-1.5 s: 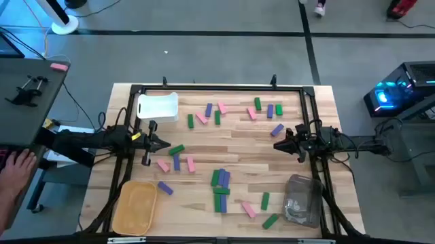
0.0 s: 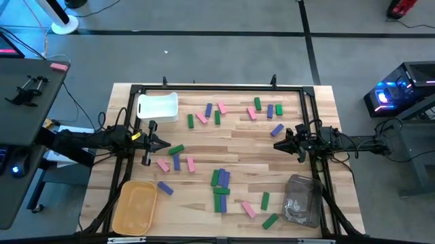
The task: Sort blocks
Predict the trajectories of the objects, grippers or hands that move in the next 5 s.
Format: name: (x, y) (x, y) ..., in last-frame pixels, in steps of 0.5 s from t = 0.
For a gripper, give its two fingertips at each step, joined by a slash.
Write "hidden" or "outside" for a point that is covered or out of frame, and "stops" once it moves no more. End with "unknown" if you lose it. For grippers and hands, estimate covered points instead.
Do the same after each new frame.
robot's right gripper: (273, 146)/(273, 146) (273, 146)/(273, 146) (273, 146)/(273, 146) (273, 146)/(273, 146) (273, 146)/(273, 146) (293, 123)/(293, 123) (256, 176)/(256, 176) (267, 205)/(268, 204) (265, 201)/(275, 199) (257, 201)/(267, 198) (253, 204)/(262, 200)

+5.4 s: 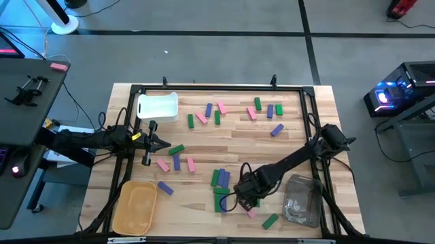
green block: (258, 199) hidden hidden hidden hidden hidden (302, 215) (302, 215) (307, 216) stops
robot's right gripper: (252, 202)/(259, 195) (258, 199)/(268, 195) (260, 196)/(267, 193) (268, 197)/(268, 196) (305, 210)/(305, 210) (311, 211)/(319, 208) (278, 213)/(283, 211) (282, 212)/(283, 212) (295, 217)/(295, 217) (273, 218)/(273, 218) (273, 228)/(271, 219)

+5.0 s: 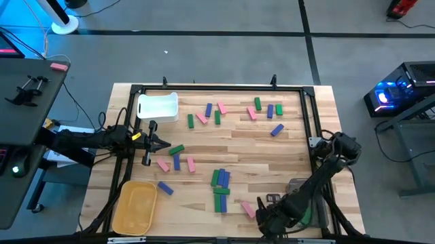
robot's left gripper: (171, 146)/(171, 146) (171, 146)/(171, 146) (171, 146)/(171, 146) (171, 146)/(171, 146) (171, 146)/(171, 146) (171, 146)/(171, 146) (167, 145)/(167, 145) (160, 128)/(160, 128) (161, 124)/(161, 124) stops
robot's right gripper: (273, 228)/(271, 219) (270, 223)/(267, 213) (270, 209)/(270, 208) (295, 182)/(295, 182) (311, 196)/(314, 194) (300, 209)/(309, 202) (235, 196)/(240, 192) (211, 182)/(216, 176) (216, 176)/(216, 176) (214, 174)/(214, 174) (214, 163)/(214, 163)

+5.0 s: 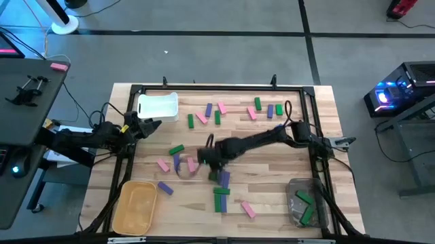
green block: (213, 172) (225, 173) (236, 174) (246, 176) hidden (251, 174) (252, 172) hidden hidden hidden hidden
robot's left gripper: (162, 122)/(162, 122) (162, 121)/(162, 121) (162, 121)/(162, 121) (162, 119)/(162, 119) (170, 127)/(169, 129) (182, 126)/(184, 138) (186, 129)/(189, 139) (198, 125)/(200, 134) (206, 127)/(209, 136) (206, 127)/(208, 137) (189, 139)/(192, 150)
robot's right gripper: (214, 163)/(214, 163) (231, 139)/(231, 139) (239, 163)/(239, 163) (249, 166)/(249, 166) (252, 174)/(252, 174) (247, 177)/(256, 172) (248, 174)/(256, 170) (262, 174)/(263, 174) (289, 188)/(289, 188) (309, 197)/(315, 194) (287, 199)/(296, 193)

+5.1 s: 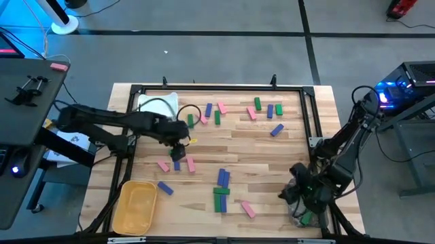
green block: (176, 150) (176, 150) (189, 142) (203, 135) (213, 128) (222, 121) (228, 116) (228, 115) (230, 116) (247, 129) (289, 188)
robot's left gripper: (179, 138)/(184, 148) (176, 141)/(182, 150) (178, 144)/(181, 152) (190, 141)/(191, 143) (224, 115)/(224, 116) (226, 109)/(227, 110) (228, 113)/(229, 114) (228, 112)/(230, 113) (219, 103)/(224, 107) (201, 108)/(206, 115) (210, 129)/(212, 133)
robot's right gripper: (281, 193)/(290, 188) (269, 183)/(278, 179) (269, 183)/(277, 178) (263, 183)/(271, 178) (237, 149)/(242, 144) (228, 126)/(234, 121) (225, 123)/(231, 119) (228, 123)/(228, 123) (233, 121)/(233, 121) (252, 136)/(252, 136) (296, 194)/(296, 194)

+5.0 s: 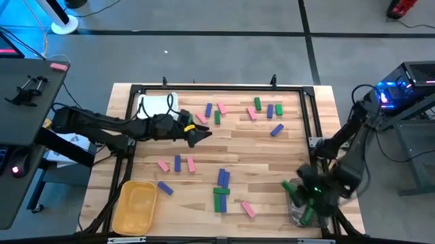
green block: (289, 188) (300, 195) (300, 205) (296, 209) stops
green block: (222, 191) (222, 191) (222, 191) (222, 191) (222, 191) (222, 191) hidden (247, 170) (247, 169) hidden (250, 167)
robot's left gripper: (210, 129)/(212, 133) (211, 126)/(213, 133) (209, 130)/(210, 138) (206, 153)/(204, 164) (204, 157)/(203, 167) (202, 147)/(202, 158) (202, 147)/(202, 157) (202, 142)/(203, 152) (202, 142)/(203, 152) (202, 140)/(204, 150) (206, 137)/(206, 147)
robot's right gripper: (296, 194)/(296, 194) (313, 202)/(313, 202) (312, 215)/(319, 209) (264, 190)/(270, 187) (225, 192)/(225, 191) (225, 192)/(225, 192) (244, 195)/(244, 195) (252, 170)/(252, 170) (252, 163)/(253, 162) (248, 171)/(246, 161) (248, 168)/(248, 167)

